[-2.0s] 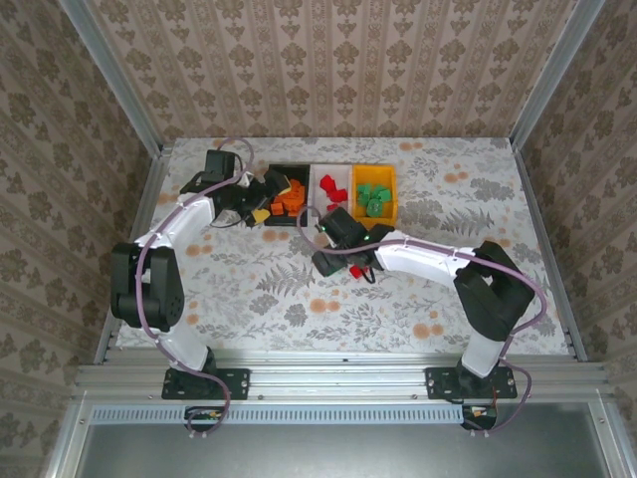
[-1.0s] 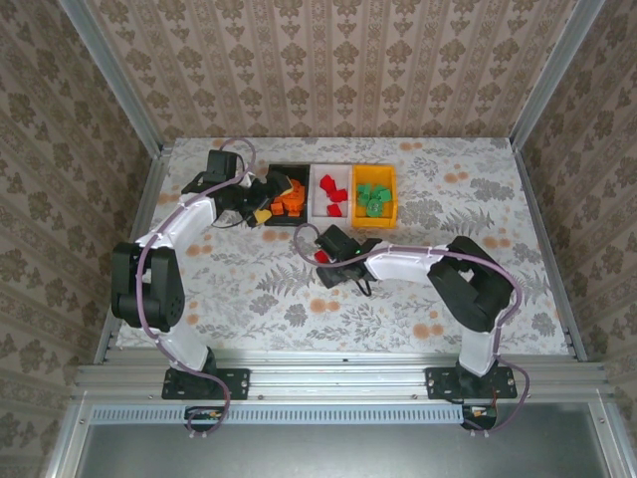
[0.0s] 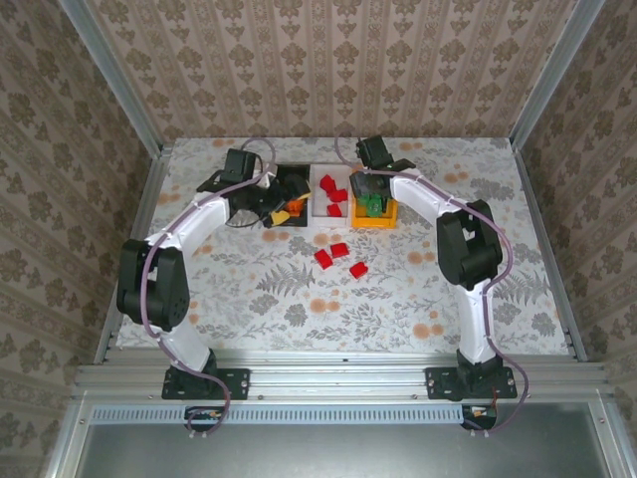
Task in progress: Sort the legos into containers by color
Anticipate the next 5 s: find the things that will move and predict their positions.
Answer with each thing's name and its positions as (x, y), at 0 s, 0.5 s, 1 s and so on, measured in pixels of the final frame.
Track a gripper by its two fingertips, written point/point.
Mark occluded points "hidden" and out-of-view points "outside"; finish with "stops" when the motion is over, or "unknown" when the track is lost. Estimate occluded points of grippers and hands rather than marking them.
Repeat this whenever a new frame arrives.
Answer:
red lego brick: (358, 269) (358, 269) hidden hidden hidden hidden hidden hidden hidden (324, 202) (324, 202)
robot's left gripper: (290, 215)/(310, 195) (289, 215)/(310, 194) (289, 215)/(310, 194) (292, 216)/(313, 196) (292, 216)/(313, 196) (275, 210)/(294, 188) stops
robot's right gripper: (361, 184)/(384, 178) (361, 189)/(388, 182) (352, 271)/(377, 260) (349, 275)/(371, 265) (353, 268)/(365, 263) (323, 206)/(335, 202) (321, 196)/(338, 190) (316, 227)/(333, 218) (314, 257)/(329, 247) (310, 259)/(324, 249) (310, 268)/(320, 261)

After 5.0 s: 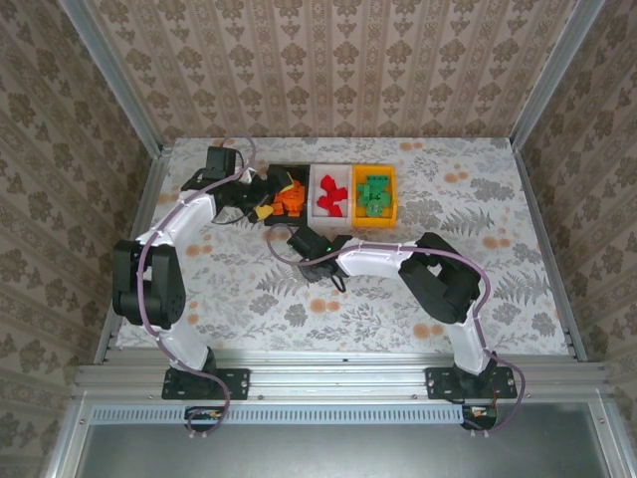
red lego brick: hidden (338, 248) (338, 248) (338, 248) hidden hidden hidden hidden hidden (337, 198) (338, 200)
robot's right gripper: (310, 268)/(320, 261) (322, 208)/(332, 204) (323, 193)/(339, 188) (324, 222)/(350, 213) (328, 254)/(350, 245) (328, 250)/(342, 245) (330, 250)/(343, 245) (327, 234)/(340, 229) (327, 196)/(341, 191) (328, 185)/(345, 180) (327, 186)/(350, 179)

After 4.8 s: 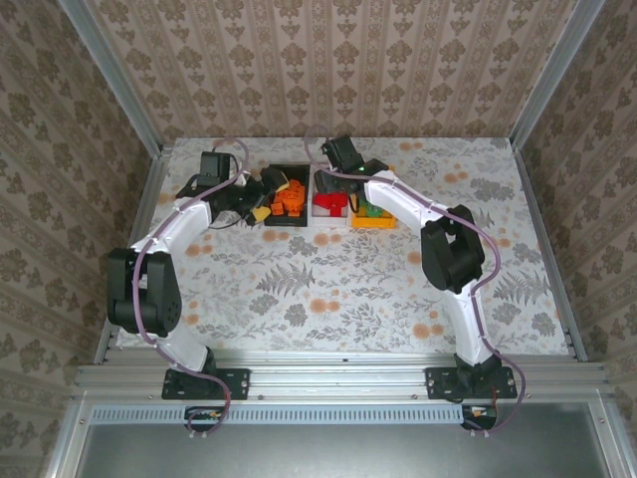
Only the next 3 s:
robot's left gripper: (270, 210)/(287, 186) (255, 194)/(277, 175) (239, 178)/(276, 178) (201, 227)/(237, 229) (192, 211)/(228, 210) (196, 217)/(230, 216) (191, 215)/(227, 216)
robot's right gripper: (324, 180)/(345, 175) (328, 186)/(359, 174) (375, 212)/(417, 200) (429, 229)/(466, 226) (423, 227)/(458, 224) stops

